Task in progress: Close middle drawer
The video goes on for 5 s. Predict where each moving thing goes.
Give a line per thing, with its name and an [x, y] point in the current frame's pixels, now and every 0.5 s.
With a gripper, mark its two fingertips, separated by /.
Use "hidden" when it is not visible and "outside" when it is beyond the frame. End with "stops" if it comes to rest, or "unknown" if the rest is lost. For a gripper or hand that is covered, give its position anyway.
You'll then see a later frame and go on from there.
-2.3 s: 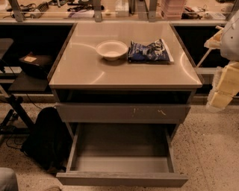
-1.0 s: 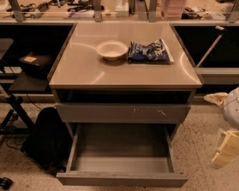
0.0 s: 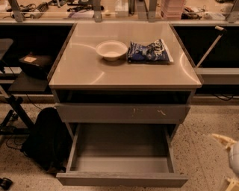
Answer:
robot gripper: [210, 135]/[217, 190] [204, 145]/[210, 190] [203, 154]/[208, 190] [205, 164]/[208, 190] [207, 178]/[210, 190] [207, 182]/[210, 190] outside outside outside outside outside

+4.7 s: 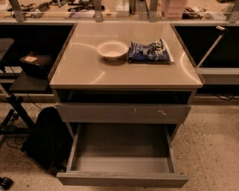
gray wooden drawer: [122, 152] [122, 152] [122, 152] [122, 152] [122, 149] [122, 144] [122, 138] stops
robot gripper: outside [150, 190]/[157, 190] outside outside [139, 181]/[145, 190] [131, 170]/[135, 190] [126, 158]/[128, 190] [124, 159]/[127, 190] [131, 166]/[131, 190] [134, 165]/[133, 190] [134, 163]/[134, 190]

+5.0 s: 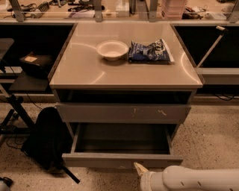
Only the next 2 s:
gray wooden drawer: [122, 138] [122, 135] [122, 133] [122, 128] [122, 122]
robot gripper: [134, 163]/[134, 190] [135, 158]/[135, 190] [136, 153]/[136, 190] [135, 148]/[134, 186] [133, 144]/[130, 176]

